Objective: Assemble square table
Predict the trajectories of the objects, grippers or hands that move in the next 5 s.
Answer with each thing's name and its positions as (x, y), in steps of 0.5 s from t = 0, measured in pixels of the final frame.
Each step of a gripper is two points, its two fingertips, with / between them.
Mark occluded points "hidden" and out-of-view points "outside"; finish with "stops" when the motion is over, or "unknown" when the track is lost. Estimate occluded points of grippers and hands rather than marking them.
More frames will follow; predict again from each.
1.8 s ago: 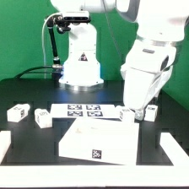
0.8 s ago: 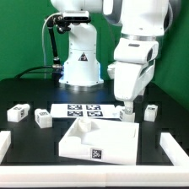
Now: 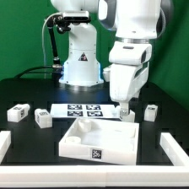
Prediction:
white square tabletop: (101, 141) (101, 141) (101, 141) (101, 141) (99, 142) (96, 142) (95, 142) (116, 145) (132, 148) (134, 149) (137, 150)
gripper: (127, 114)/(133, 105) (123, 118)/(130, 109) (118, 124)/(125, 115) (107, 132)/(112, 124) (108, 135)/(113, 127) (110, 131)/(111, 130) (110, 131)/(111, 130) (126, 136)/(126, 135) (133, 136)/(133, 135) (133, 138)/(133, 137) (133, 140)/(131, 136)

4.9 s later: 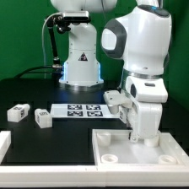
gripper: (132, 138)/(132, 137) (135, 144)/(129, 132) (136, 145)/(129, 132) (136, 122)/(138, 113) (148, 112)/(159, 107) (145, 107)/(166, 105) (145, 105)/(169, 106) (144, 104)/(169, 106) (142, 104)/(166, 106) (146, 102)/(171, 104) (143, 106)/(166, 109)

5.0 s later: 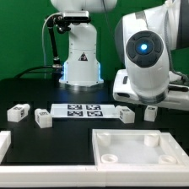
white table leg with tags: (151, 113) (151, 113) (152, 113) (153, 113) (152, 108) (149, 87) (151, 85) (155, 83) (165, 86) (173, 87) (171, 86)
gripper: (143, 106)/(166, 109) (141, 111)/(163, 114) (145, 112)/(163, 115) (149, 113)/(159, 115) (149, 113)/(159, 115) (144, 87)/(156, 88) (147, 88)/(159, 88) (150, 73)/(164, 72) (155, 80)/(169, 78) (167, 71)/(182, 69) (171, 64)/(187, 62)

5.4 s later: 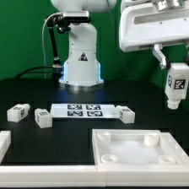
white table leg with tags: (177, 85) (176, 105) (175, 113) (174, 129) (173, 135) (171, 140) (169, 140) (168, 141) stops
gripper: (171, 66)/(186, 64) (170, 87)/(186, 85) (165, 97)/(180, 96) (167, 111)/(183, 109) (163, 119)/(179, 117) (164, 124)/(179, 122) (160, 123)/(179, 121) (152, 124)/(186, 121) (152, 125)/(186, 121) (146, 122)/(181, 118) (147, 128)/(181, 123)

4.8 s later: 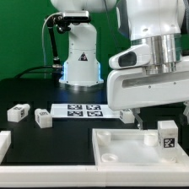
gripper: (147, 129)/(181, 125) (148, 131)/(183, 125) (155, 135)/(183, 132) (161, 134)/(177, 134) (164, 133)/(176, 137) (175, 133)/(182, 138) (162, 128)/outside (154, 131)/outside (157, 133)/outside (165, 133)/(181, 134) (165, 133)/(176, 137)

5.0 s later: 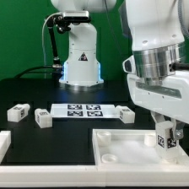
white table leg with tags: (167, 142) (170, 142) (170, 142) (169, 142) (169, 142) (169, 142) (169, 143) (170, 143) (170, 143) (173, 143) (168, 143)
gripper: (165, 133)/(176, 137) (172, 132)/(180, 137) (159, 130)/outside (157, 138)/outside (164, 137)/(183, 137) (163, 136)/(176, 140) (165, 136)/(173, 140) (156, 134)/(185, 139) (155, 135)/outside (165, 135)/(186, 135) (164, 135)/(178, 137)

